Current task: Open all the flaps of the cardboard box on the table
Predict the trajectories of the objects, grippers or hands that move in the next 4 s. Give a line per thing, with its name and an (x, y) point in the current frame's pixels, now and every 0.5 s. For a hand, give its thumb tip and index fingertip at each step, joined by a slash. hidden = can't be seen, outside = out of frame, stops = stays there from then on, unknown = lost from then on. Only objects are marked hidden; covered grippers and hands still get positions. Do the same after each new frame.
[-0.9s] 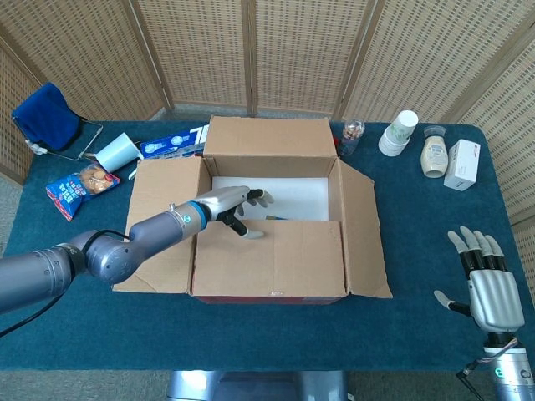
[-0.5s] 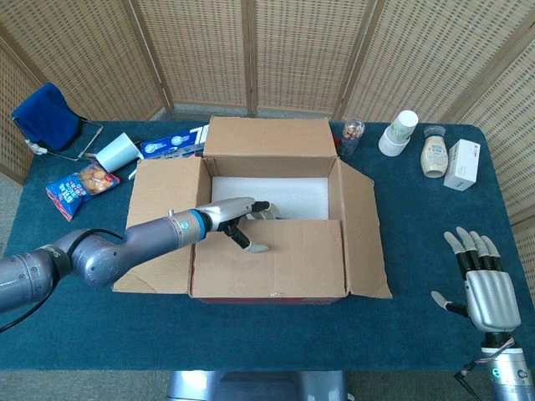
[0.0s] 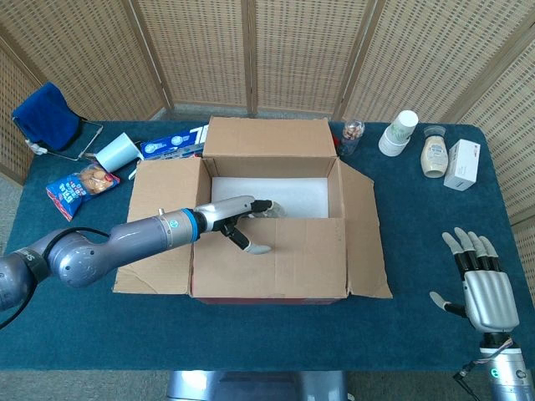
brown cardboard box: (259, 217) (259, 217) (259, 217) (259, 220) (259, 234) (259, 246) stops
left robot hand: (270, 249)/(286, 214) (274, 258)/(298, 221) (278, 285)/(311, 242) (286, 314)/(326, 272) (297, 336)/(339, 299) (299, 353)/(337, 320) (294, 328)/(329, 290) (208, 262)/(225, 212) (125, 276)/(131, 225)

